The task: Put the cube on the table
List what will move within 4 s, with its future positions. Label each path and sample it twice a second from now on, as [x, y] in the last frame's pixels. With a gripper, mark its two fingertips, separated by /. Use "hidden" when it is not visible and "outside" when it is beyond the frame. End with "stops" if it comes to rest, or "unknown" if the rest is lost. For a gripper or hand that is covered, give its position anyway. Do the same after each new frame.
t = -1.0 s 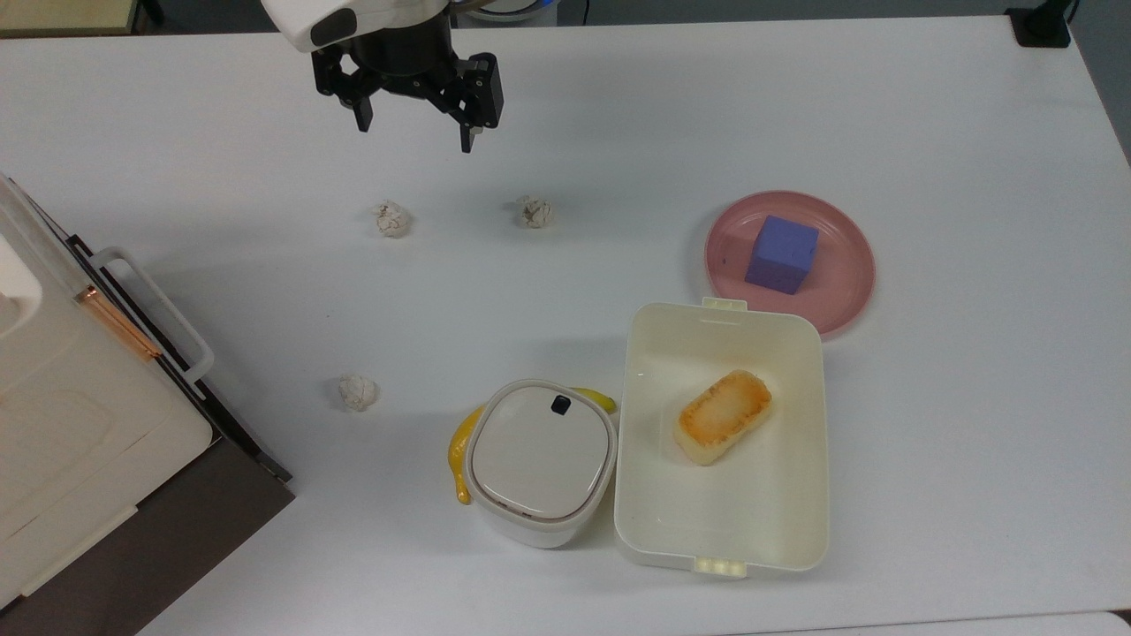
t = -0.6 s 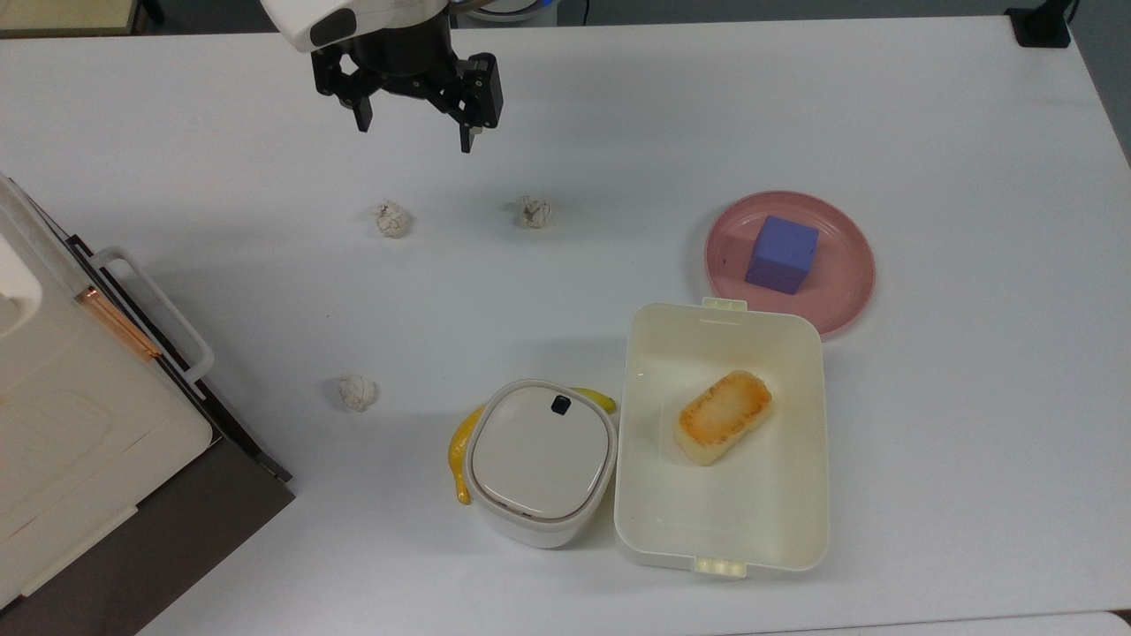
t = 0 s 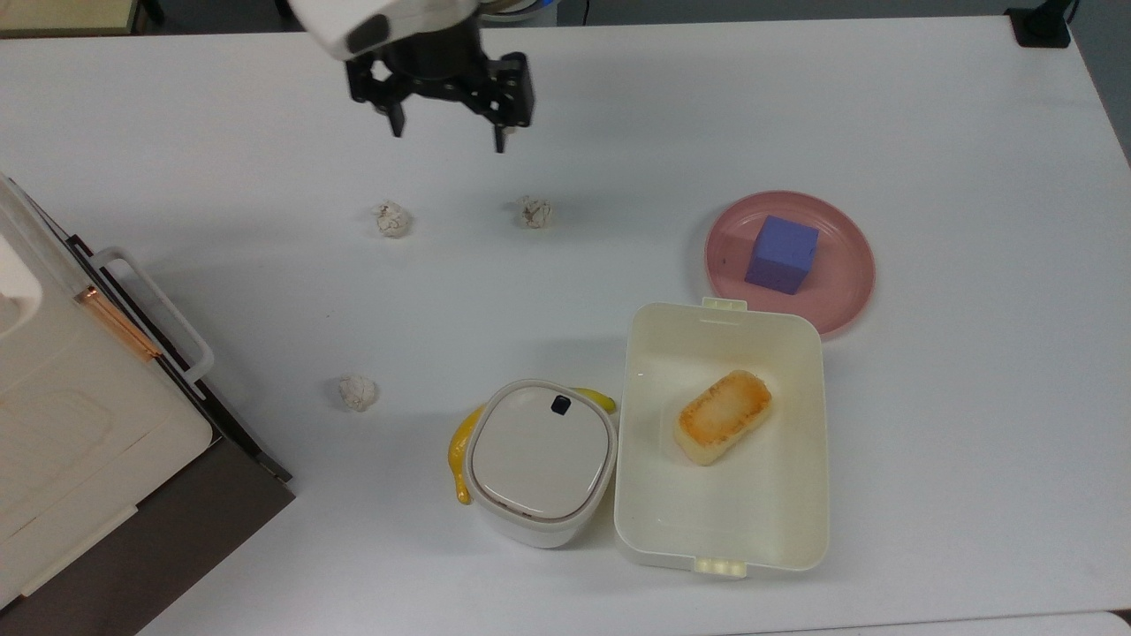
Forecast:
purple cube: [781, 254] [781, 254] [781, 254] [785, 256] [786, 257] [763, 260] [604, 279] [477, 276] [459, 263]
gripper: [407, 132]/[500, 147] [572, 168]/[659, 178] [706, 197]/[785, 214] [749, 239]/[823, 258] [760, 247]/[832, 266] [762, 258]/[808, 270] [583, 272]/[632, 283] [446, 268]/[518, 282] [378, 143]/[470, 162]

